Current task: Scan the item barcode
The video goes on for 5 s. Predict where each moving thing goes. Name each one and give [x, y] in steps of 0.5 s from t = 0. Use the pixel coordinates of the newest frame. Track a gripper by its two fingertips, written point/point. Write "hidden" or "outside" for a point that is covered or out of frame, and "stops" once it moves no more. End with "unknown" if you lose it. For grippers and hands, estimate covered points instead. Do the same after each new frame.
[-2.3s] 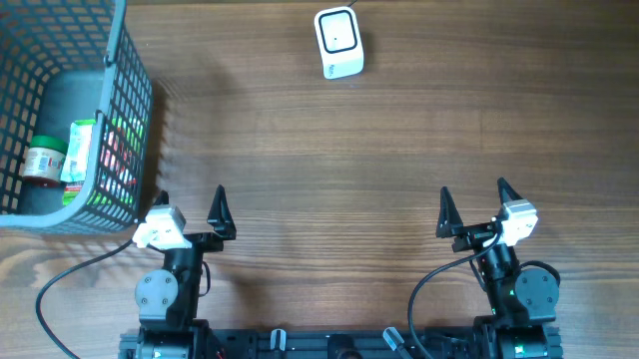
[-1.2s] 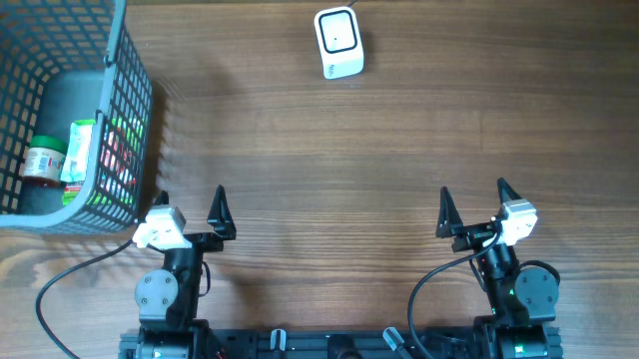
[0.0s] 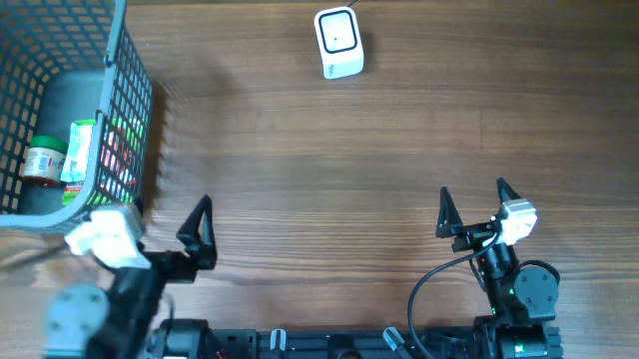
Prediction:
teal packet: [77, 153] hidden [77, 153] [77, 153] [79, 156] [78, 155] hidden hidden hidden [324, 171] [330, 173]
small red tissue pack: hidden hidden hidden hidden hidden hidden [50, 94] [123, 117] [245, 155] [356, 187] [384, 189]
left gripper: [132, 199]/[208, 195] [122, 54]/[139, 91] [65, 59]/[83, 87] [65, 121]/[85, 128] [70, 154]/[90, 149] [69, 152]/[89, 147] [52, 114]/[72, 106] [113, 112]/[135, 105] [232, 147]/[258, 145] [325, 172]/[354, 174] [196, 79]/[217, 101]

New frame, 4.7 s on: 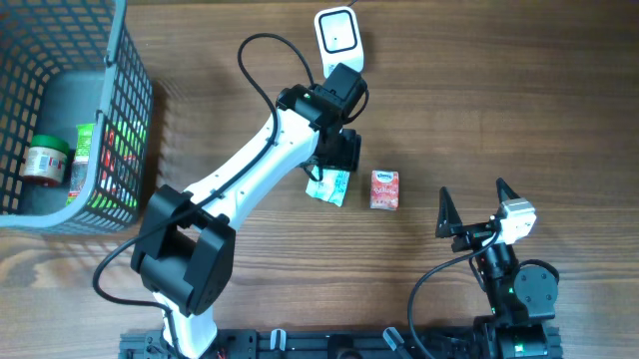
green snack bag: [103, 165] [103, 165] [103, 165] [103, 165] [103, 166] [126, 132] [164, 75] [300, 166] [297, 163] stops
red stick sachet: hidden hidden hidden hidden hidden hidden [122, 55] [298, 160] [300, 170] stops
left gripper: [321, 168]/[350, 170] [112, 20]/[128, 55] [72, 150]/[92, 130] [70, 165]/[89, 152] [71, 172]/[89, 163] [104, 143]/[116, 147] [158, 95]/[160, 120] [286, 176]/[298, 165] [280, 90]/[280, 120] [114, 131]/[131, 130] [50, 160]/[80, 146]

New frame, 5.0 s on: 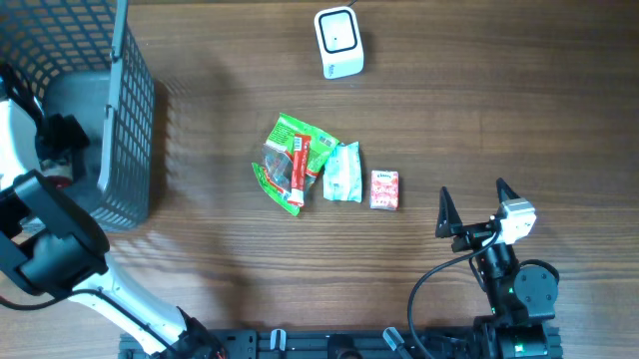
teal packet: [342, 173] [342, 173] [342, 173] [343, 173] [344, 173] [346, 173] [351, 174] [362, 174] [368, 174] stops
small red tissue pack: [384, 189] [384, 189] [384, 189] [384, 189] [384, 189] [384, 189] [387, 190] [395, 190] stops
green snack bag: [295, 163] [295, 163] [295, 163] [295, 163] [298, 163] [300, 164] [305, 166] [315, 170] [321, 173] stops
red stick sachet: [300, 170] [300, 170] [300, 170] [301, 170] [304, 170] [308, 170] [314, 170] [326, 172] [332, 174] stops
jar with green lid: [54, 164] [58, 164] [53, 157] [73, 152] [140, 159] [206, 166] [251, 173] [261, 183] [268, 188] stops
left gripper: [50, 160]/[80, 146] [51, 163]/[81, 151] [44, 158]/[71, 146] [62, 154]/[87, 143] [127, 160]/[154, 152] [193, 166]/[221, 161] [234, 150]/[260, 154] [241, 100]/[255, 124] [239, 69]/[246, 105] [221, 67]/[231, 102] [211, 66]/[222, 101]
right gripper: [444, 186]/[500, 177] [444, 186]/[500, 177] [444, 186]/[500, 177] [444, 186]/[500, 177] [444, 186]/[500, 177] [444, 186]/[500, 177] [444, 186]/[500, 177] [444, 186]/[500, 177] [446, 186]/[504, 177] [451, 184]/[513, 177] [459, 189]/[514, 172]

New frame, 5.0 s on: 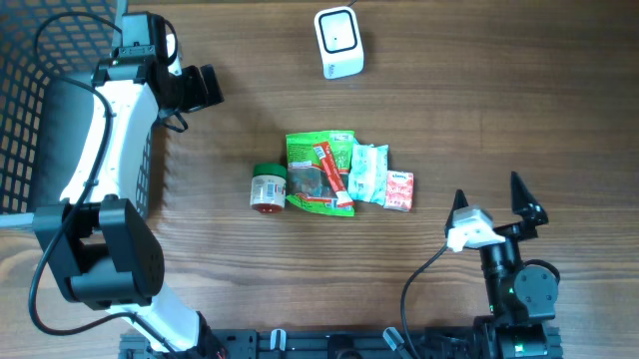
red stick sachet: [332, 174] [332, 174] [332, 174] [332, 174] [332, 174] [332, 174] [332, 174] [332, 174] [332, 174] [337, 143] [329, 176]
right gripper: [459, 189]/[514, 172] [470, 187]/[478, 173] [456, 185]/[482, 174] [447, 184]/[493, 162] [456, 162]/[476, 135] [431, 159]/[439, 132] [385, 170]/[392, 149] [340, 181]/[345, 168] [337, 205]/[344, 199] [345, 189]/[349, 183] [339, 243]/[342, 236]

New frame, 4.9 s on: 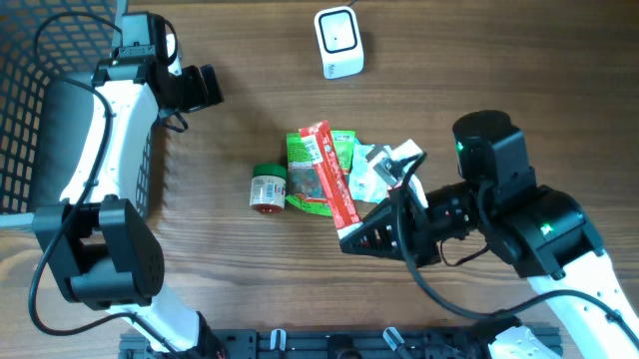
teal packet: [368, 174] [368, 174] [368, 174] [368, 174] [368, 174] [368, 174] [368, 174] [368, 174] [372, 173] [388, 172] [397, 176]
red stick sachet: [330, 181] [326, 157] [337, 95] [348, 33] [379, 13] [424, 21] [484, 68] [493, 164] stops
right gripper: [340, 247]/[343, 240] [333, 226]/[335, 218] [345, 160]/[348, 154] [356, 94]/[361, 90] [385, 70]/[390, 66] [426, 73]/[430, 67] [477, 107]/[481, 99] [453, 177]/[468, 179] [402, 142]/[409, 122] [408, 148]/[412, 137] [410, 157]/[412, 152]

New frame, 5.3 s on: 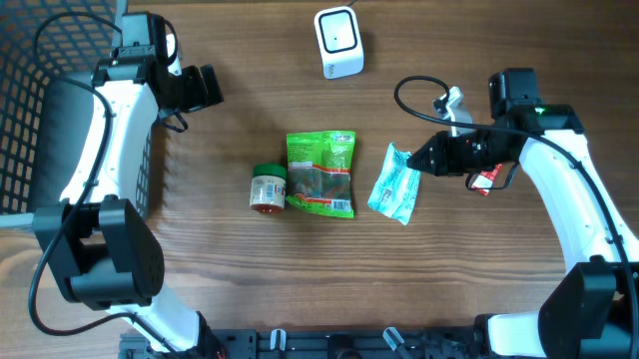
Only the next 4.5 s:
teal packet: [395, 183] [395, 180] [395, 178] [396, 179] [392, 161] [362, 83] [345, 28] [343, 14] [349, 16] [403, 91]
right gripper: [407, 165]/[409, 160] [409, 161]/[411, 156] [409, 159]/[411, 154] [411, 159]/[413, 154] [408, 141]/[410, 137] [369, 70]/[373, 67] [342, 20]/[347, 19] [329, 4]/[335, 5] [333, 3]/[339, 6] [399, 72]/[406, 73]

